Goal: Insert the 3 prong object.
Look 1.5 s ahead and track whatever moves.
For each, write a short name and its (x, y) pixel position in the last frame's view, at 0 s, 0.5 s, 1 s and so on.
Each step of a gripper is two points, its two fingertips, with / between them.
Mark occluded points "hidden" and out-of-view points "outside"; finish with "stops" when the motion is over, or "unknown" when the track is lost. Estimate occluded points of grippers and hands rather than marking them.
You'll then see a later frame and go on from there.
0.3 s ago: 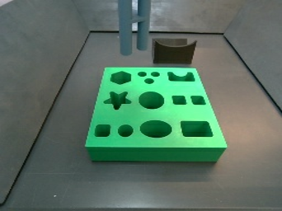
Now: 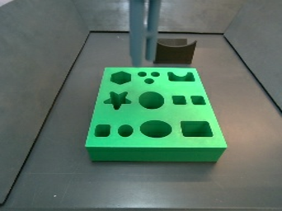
blue three-prong peg: (144, 17) (157, 39) (155, 40) (153, 41)
robot gripper: outside (143, 29)/(178, 25) (142, 31)/(174, 26) (142, 32)/(171, 26)

